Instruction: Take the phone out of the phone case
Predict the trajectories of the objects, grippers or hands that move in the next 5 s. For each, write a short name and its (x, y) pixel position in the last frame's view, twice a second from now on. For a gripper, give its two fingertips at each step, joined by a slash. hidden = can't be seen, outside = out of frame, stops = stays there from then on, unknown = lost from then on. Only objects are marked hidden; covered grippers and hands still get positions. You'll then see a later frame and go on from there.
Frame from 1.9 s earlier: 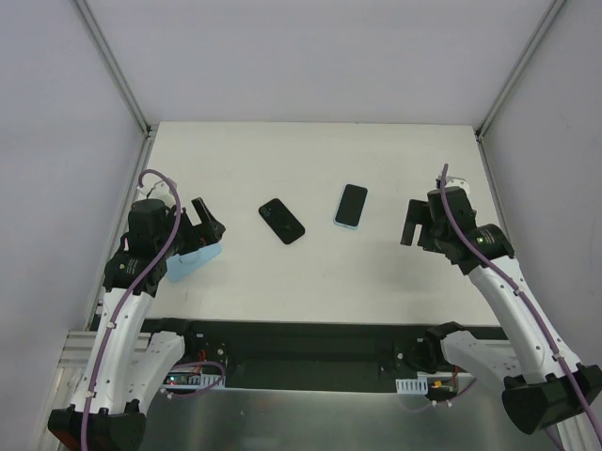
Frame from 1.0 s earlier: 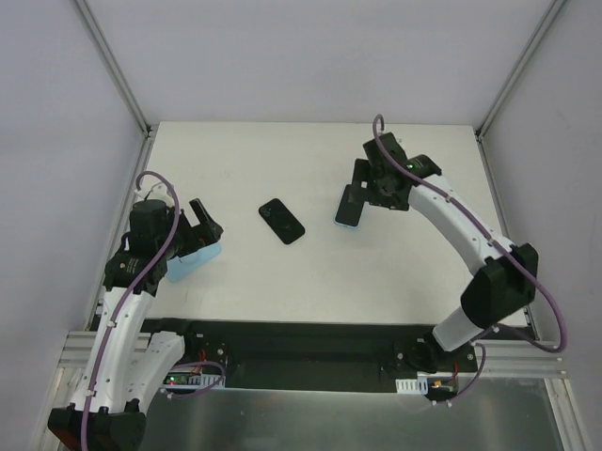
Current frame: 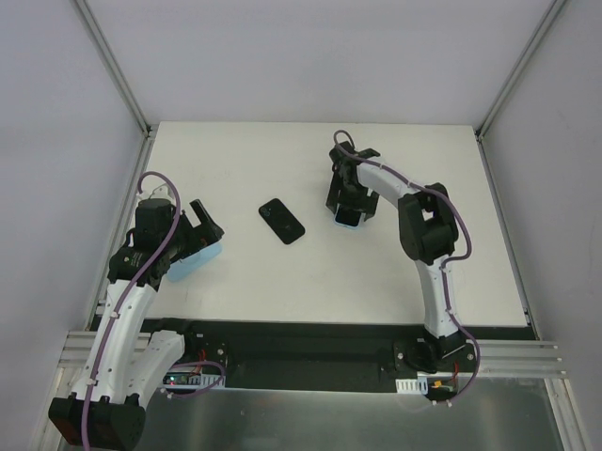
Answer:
black smartphone: (351, 206) (352, 208) (340, 230) (330, 245) (318, 248) (317, 244) (322, 228) (325, 224) stops
light blue phone case: (350, 207) (352, 209) (340, 231) (330, 246) (318, 249) (317, 245) (322, 229) (325, 225) stops
robot's left gripper: (193, 245)/(222, 230) (202, 245)/(230, 230) (251, 233)/(273, 216) (286, 237)/(304, 217) (300, 242)/(316, 226) (314, 237)/(315, 236) (318, 217)/(319, 216) (324, 212)/(325, 211) stops
robot's right gripper: (338, 212)/(366, 218) (342, 210)/(361, 215) (329, 234)/(350, 236) (318, 249)/(339, 251) (306, 255)/(328, 255) (302, 249)/(331, 249) (344, 231)/(376, 234) (348, 245)/(380, 250) (348, 242)/(379, 248) (347, 245)/(379, 249) (343, 242)/(375, 246)

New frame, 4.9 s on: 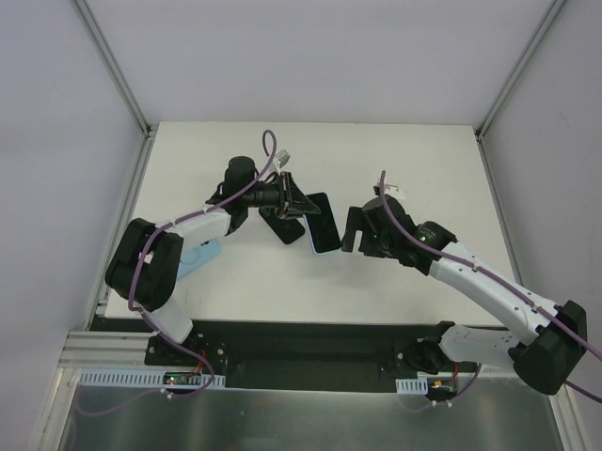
black smartphone: (322, 223) (320, 215) (320, 208) (319, 199) (320, 196) (319, 194) (317, 192) (307, 173) (301, 159) (292, 162) (285, 167)
light blue phone case: (322, 224) (320, 216) (320, 209) (319, 200) (320, 197) (319, 195) (317, 193) (307, 174) (301, 160) (292, 163) (286, 168)
robot's left gripper: (320, 210)/(321, 209) (316, 201)/(317, 200) (315, 196)/(315, 195) (314, 188)/(314, 187) (314, 186)/(314, 184) (312, 184)/(312, 182) (310, 183)/(310, 181) (303, 166)/(302, 164) (296, 149)/(295, 147) (288, 145)/(286, 143) (287, 152)/(286, 151)
robot's right gripper: (343, 243)/(375, 247) (332, 239)/(363, 243) (334, 234)/(348, 239) (335, 225)/(338, 226) (337, 221)/(339, 222) (339, 212)/(340, 215) (339, 208)/(339, 209) (328, 189)/(328, 189) (323, 177)/(322, 177) (311, 181)/(311, 181) (304, 197)/(304, 197)

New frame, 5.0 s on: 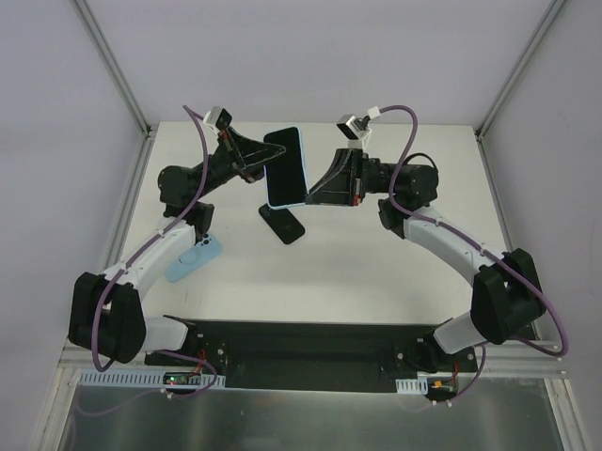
black smartphone: (285, 167) (284, 170) (283, 172) (277, 175) (289, 181) (331, 190) (365, 220) (359, 254) (356, 257) (353, 255) (352, 252)
light blue phone case: (286, 168) (284, 171) (283, 173) (277, 176) (289, 182) (334, 191) (369, 220) (362, 255) (360, 258) (358, 256) (356, 253)
robot's left gripper: (287, 153)/(286, 151) (288, 155)/(287, 153) (288, 157)/(287, 155) (287, 164)/(286, 162) (277, 165)/(277, 163) (300, 213)/(303, 198) (300, 234)/(307, 223) (298, 240)/(308, 227) (297, 242)/(308, 229) (297, 245)/(308, 231) (301, 266)/(316, 252)
robot's right gripper: (304, 198)/(303, 197) (302, 203)/(301, 203) (299, 203)/(299, 203) (288, 192)/(291, 197) (274, 188)/(274, 189) (316, 193)/(316, 193) (372, 227)/(373, 227) (366, 260)/(367, 260) (360, 263)/(364, 262) stops

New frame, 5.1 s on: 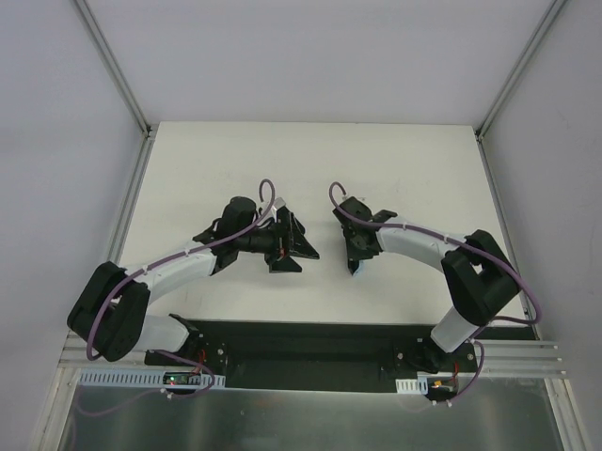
black smartphone: (352, 251) (349, 246) (336, 257) (333, 259) (331, 261) hidden hidden (231, 150) hidden hidden hidden
light blue phone case: (356, 253) (352, 248) (341, 258) (342, 260) (344, 262) (365, 256) (402, 244) (419, 236) stops
robot's left gripper: (304, 269)/(319, 255) (315, 276)/(333, 271) (316, 260)/(335, 262) (316, 259)/(333, 265) (323, 264)/(329, 267) (317, 258)/(318, 258) (287, 204)/(288, 204) (235, 151)/(236, 152) (229, 155)/(230, 155) (216, 157)/(240, 166) (215, 189)/(246, 186)
robot's right gripper: (358, 260)/(360, 260) (350, 255)/(352, 255) (334, 267)/(337, 267) (333, 273)/(335, 274) (334, 273)/(336, 274) (350, 270)/(353, 270) (404, 253)/(406, 254) (416, 237)/(418, 238) (417, 232)/(429, 244) (425, 216)/(449, 234) (317, 210)/(348, 205)

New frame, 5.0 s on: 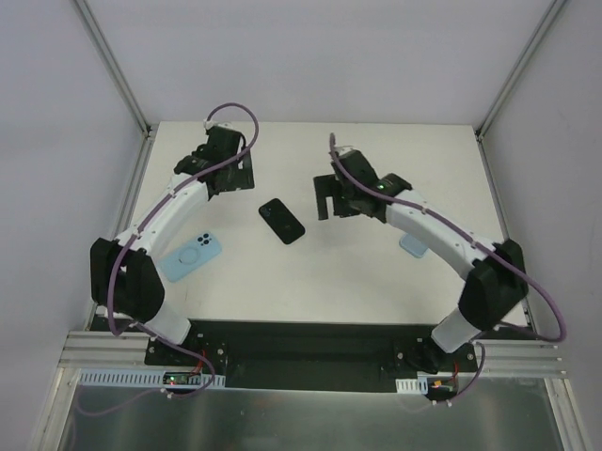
phone in black case: (281, 221) (281, 221) (281, 221) (281, 223) (280, 224) (279, 225) (279, 225) (279, 225) (281, 227) (284, 233) (283, 238)
robot's left gripper: (214, 185)/(246, 183) (221, 222)/(251, 215) (208, 218)/(239, 209) (212, 221)/(243, 211) (227, 239)/(254, 226) (218, 232)/(241, 215) (218, 231)/(240, 213) (219, 231)/(240, 214) (219, 231)/(240, 214) (228, 236)/(247, 218) (246, 250)/(258, 227)
robot's right gripper: (322, 211)/(353, 206) (288, 231)/(315, 221) (279, 235)/(305, 224) (285, 233)/(298, 226) (301, 229)/(314, 230) (269, 231)/(297, 223) (274, 240)/(301, 230) (273, 241)/(297, 230) (275, 239)/(299, 230) (281, 245)/(303, 239) (274, 248)/(294, 251)

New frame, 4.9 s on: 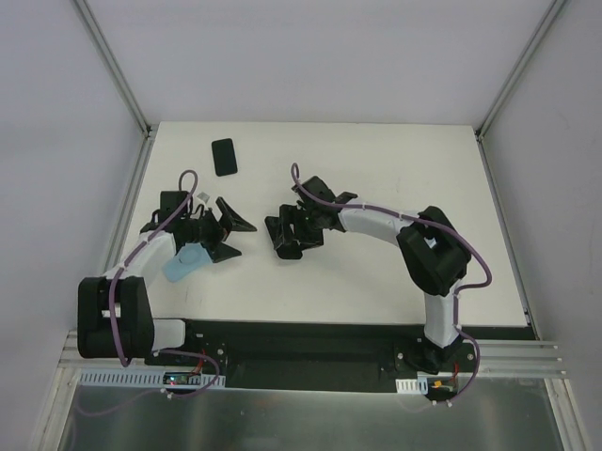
phone in black case: (283, 238) (281, 240) (285, 240) (275, 233) (267, 227) (265, 223) hidden hidden (299, 218) (291, 204) (283, 191)
robot's left gripper: (243, 250)/(255, 227) (263, 244)/(275, 223) (279, 228)/(280, 226) (275, 229)/(276, 228) (274, 230)/(275, 228) (273, 228)/(275, 226) (271, 226)/(281, 212) (266, 206)/(280, 190) (246, 204)/(264, 197) (263, 214)/(274, 206) (272, 211)/(274, 199)
robot's right gripper: (277, 247)/(298, 248) (270, 250)/(290, 253) (280, 246)/(304, 246) (273, 256)/(297, 239) (280, 259)/(294, 244) (287, 248)/(289, 246) (294, 240)/(297, 239) (305, 240)/(307, 239) (308, 228)/(310, 228) (299, 218)/(301, 219) (294, 205)/(295, 206)

